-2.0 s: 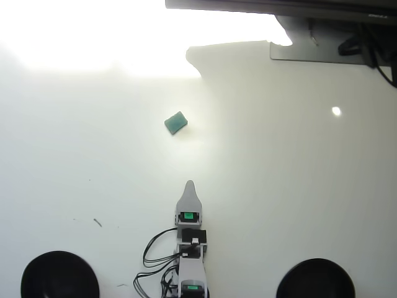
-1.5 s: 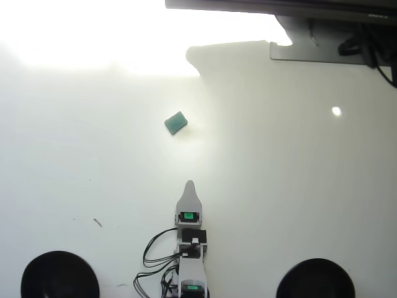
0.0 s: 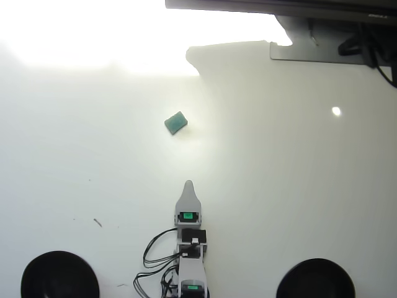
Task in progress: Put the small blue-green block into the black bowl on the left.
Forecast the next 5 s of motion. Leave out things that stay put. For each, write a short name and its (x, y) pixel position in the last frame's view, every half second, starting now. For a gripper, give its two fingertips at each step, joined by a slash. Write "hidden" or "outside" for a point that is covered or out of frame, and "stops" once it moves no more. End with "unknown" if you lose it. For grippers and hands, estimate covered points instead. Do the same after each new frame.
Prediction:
gripper: (190, 177)/(188, 195) (180, 177)/(182, 197) (166, 152)/(173, 172) (164, 130)/(171, 150) (169, 119)/(175, 139) (179, 126)/(182, 136) (177, 126)/(178, 132) (146, 141)/(146, 141) (150, 125)/(161, 143) (176, 126)/(184, 148) (173, 118)/(182, 139)

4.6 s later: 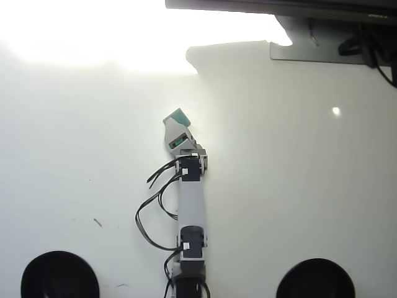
small blue-green block: (177, 122) (177, 122) (174, 118) (176, 113) (180, 144) (179, 147) (179, 147) (179, 146) (166, 149) (92, 180) (51, 245)
gripper: (177, 127)/(185, 148) (173, 118)/(181, 139) (164, 119)/(174, 135) (172, 132)/(173, 134) (175, 166)/(175, 166) (154, 154)/(170, 174) (173, 151)/(183, 170) (176, 147)/(181, 165) (165, 153)/(167, 159) (84, 193)/(90, 196) (52, 267)/(59, 265)

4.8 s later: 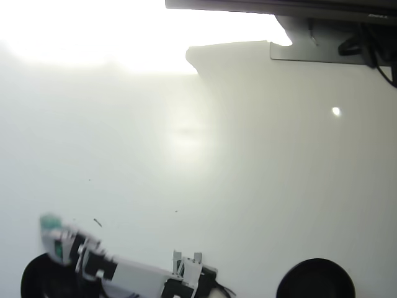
small blue-green block: (51, 223) (51, 271) (63, 286) (74, 288) stops
gripper: (57, 235)/(64, 235) (63, 286)/(70, 284) (55, 291)/(74, 284) (75, 230)/(94, 234) (128, 193)/(140, 204) (174, 184)/(176, 199) (189, 194)/(187, 209) (189, 191)/(187, 211) (189, 194)/(187, 215) (188, 196)/(187, 218) (188, 196)/(187, 218)

